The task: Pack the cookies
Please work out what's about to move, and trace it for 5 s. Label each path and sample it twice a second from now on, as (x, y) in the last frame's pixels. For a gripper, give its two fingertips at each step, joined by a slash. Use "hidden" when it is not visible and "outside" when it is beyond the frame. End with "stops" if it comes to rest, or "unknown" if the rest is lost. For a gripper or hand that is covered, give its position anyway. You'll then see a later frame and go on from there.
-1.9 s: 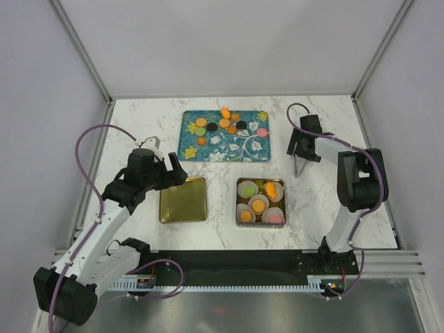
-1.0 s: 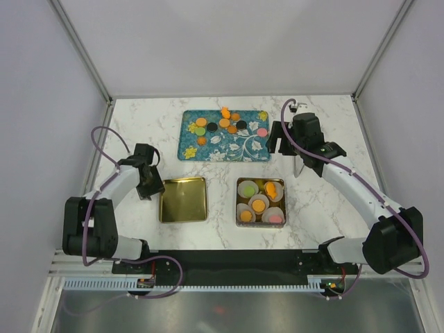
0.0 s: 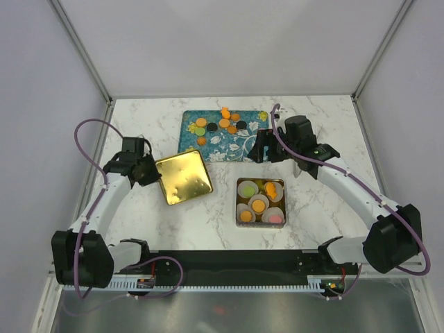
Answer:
Santa tin lid with gold underside: (184, 178) (200, 178) (216, 175) (230, 158) (231, 149) (232, 146) (231, 146) (232, 148) (234, 149) (237, 151) (245, 162)
robot's left gripper: (159, 179)/(159, 179) (175, 177)/(175, 177) (191, 171)/(191, 171) (191, 162)/(202, 160) (213, 170)/(233, 185) (221, 162)/(237, 179) (227, 152)/(240, 165) (239, 156)/(241, 161) (242, 154)/(242, 156) (242, 153)/(244, 156) (249, 160)/(251, 161)
robot's right gripper: (249, 155)/(266, 153) (225, 168)/(239, 164) (220, 166)/(230, 164) (237, 149)/(238, 149) (237, 138)/(239, 139) (240, 139)/(241, 140) (240, 138)/(241, 139) (241, 140)/(242, 141) (243, 139)/(246, 141) (254, 119)/(272, 125) (279, 114)/(301, 121)

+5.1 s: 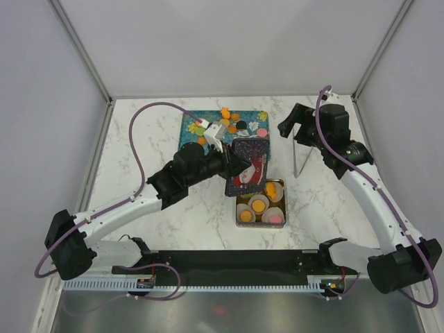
Santa tin lid with gold underside: (248, 166) (259, 192) (264, 193) (265, 195) (265, 196) (264, 196) (264, 196) (263, 196) (261, 197) stops
robot's left gripper: (249, 162)/(251, 163) (256, 185)/(257, 185) (261, 185)/(262, 184) (263, 189)/(264, 188) (262, 187)/(262, 186) (260, 188)/(261, 187) (260, 187)/(260, 186) (259, 187)/(260, 185) (255, 188)/(257, 184) (250, 187)/(253, 183) (243, 188)/(245, 183)
robot's right gripper: (281, 125)/(303, 132) (281, 155)/(303, 161) (279, 165)/(300, 171) (276, 172)/(295, 178) (277, 178)/(295, 183) (273, 186)/(290, 191) (274, 188)/(289, 195) (274, 189)/(286, 195) stops

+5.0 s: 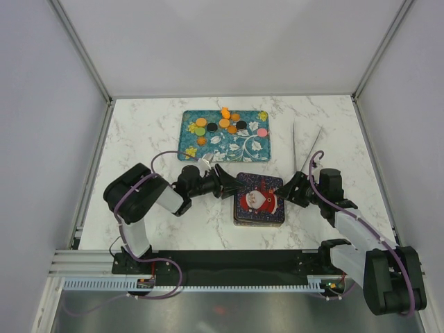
robot's left gripper: (242, 188)/(245, 183) (237, 189)/(240, 183) (232, 191)/(236, 185) (227, 193)/(234, 188) (230, 199)/(239, 195) (234, 200)/(243, 197) (234, 201)/(243, 198) (234, 201)/(242, 198) (236, 201)/(243, 198) stops

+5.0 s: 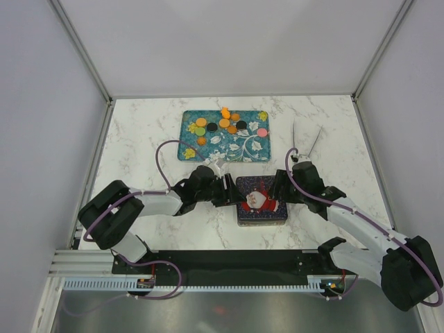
robot's left gripper: (236, 202)/(246, 199) (236, 202)/(247, 200) (237, 202)/(246, 200) (239, 201)/(247, 199) (240, 201)/(247, 199) (241, 201)/(248, 199) (240, 200)/(247, 198) (237, 200)/(248, 198) (232, 202)/(246, 200) (229, 201)/(244, 199) (223, 211)/(237, 209)

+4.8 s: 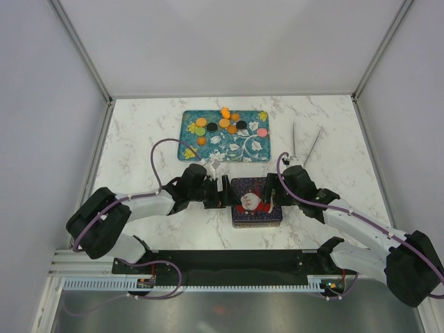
Santa tin lid with gold underside: (256, 200) (255, 200) (256, 200) (256, 200) (256, 199) (255, 198) (254, 197) (253, 196) (251, 195) stops
robot's left gripper: (226, 205)/(241, 203) (226, 214)/(238, 212) (232, 219)/(239, 217) (233, 220)/(240, 217) (233, 220)/(240, 217) (229, 213)/(235, 211) (228, 209)/(234, 207) (223, 209)/(234, 206) (222, 208)/(234, 206) (221, 207)/(234, 206) (222, 196)/(237, 196)
robot's right gripper: (261, 196)/(279, 197) (260, 196)/(279, 197) (260, 196)/(278, 197) (260, 195)/(278, 196) (259, 195)/(279, 195) (259, 197)/(279, 197) (261, 195)/(281, 196) (264, 188)/(283, 191) (263, 184)/(277, 187) (263, 184)/(278, 187) (263, 186)/(280, 188)

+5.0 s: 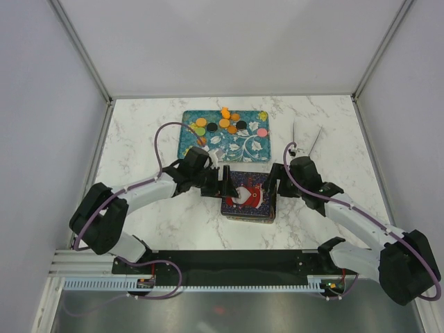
square tin filled with cookies: (251, 198) (251, 198) (251, 198) (251, 198) (251, 198) (249, 198) (246, 198) (239, 198) (240, 198) (244, 197) (244, 197)
robot's right gripper: (263, 186)/(280, 188) (260, 188)/(277, 190) (261, 188)/(276, 190) (261, 188)/(276, 190) (260, 187)/(275, 189) (259, 188)/(274, 190) (258, 188)/(271, 189) (247, 187)/(259, 188) (247, 189)/(263, 190) (257, 188)/(268, 189) (253, 209)/(253, 209)

